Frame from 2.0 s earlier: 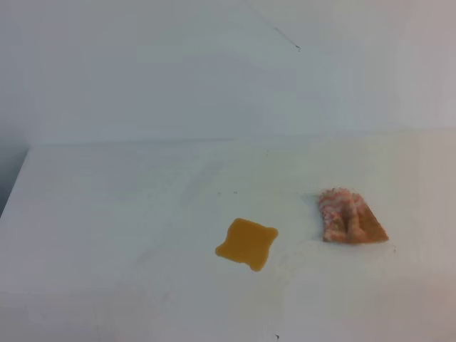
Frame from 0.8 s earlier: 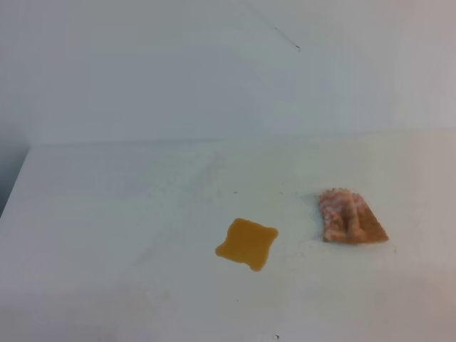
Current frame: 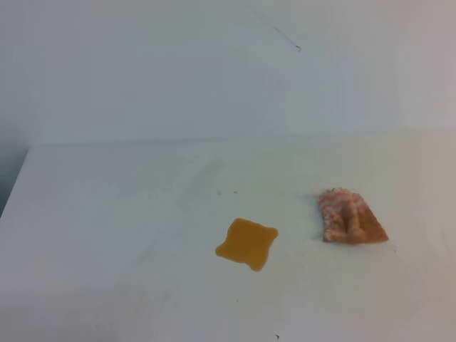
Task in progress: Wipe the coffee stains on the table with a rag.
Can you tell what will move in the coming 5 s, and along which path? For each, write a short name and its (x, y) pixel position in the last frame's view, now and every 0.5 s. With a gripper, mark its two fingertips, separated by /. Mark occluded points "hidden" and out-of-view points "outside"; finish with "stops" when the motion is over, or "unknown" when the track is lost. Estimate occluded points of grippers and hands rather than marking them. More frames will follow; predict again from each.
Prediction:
pink and orange rag: (351, 218) (351, 218) (351, 218) (351, 218) (351, 218) (351, 218) (351, 218) (351, 218) (291, 213) (250, 228) (248, 255)
robot's right gripper: outside outside outside outside (451, 126)/(451, 126) (346, 150)/(373, 138) (332, 191)/(369, 174) (339, 220)/(360, 210) (317, 195)/(319, 194) (242, 231)/(244, 229) (238, 255)/(241, 253)

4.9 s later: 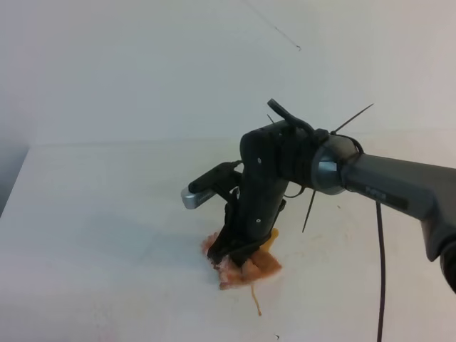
pink and orange rag: (241, 261) (266, 239) (273, 244) (270, 291) (335, 262) (374, 216) (334, 220) (294, 223) (384, 217) (387, 220) (382, 222)
robot's right gripper: (236, 256)/(239, 253) (260, 238)/(263, 236) (273, 243)/(275, 241) (264, 296)/(266, 293) (343, 234)/(346, 232) (365, 202)/(368, 201) (276, 219)/(278, 218) (292, 223)/(295, 221) (380, 210)/(383, 209) (390, 209)/(402, 207) (391, 187)/(416, 182)

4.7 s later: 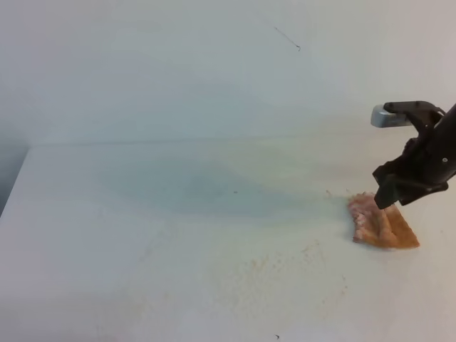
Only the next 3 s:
robot's right gripper: (383, 200)/(410, 195) (416, 161)/(424, 159) outside outside outside outside outside

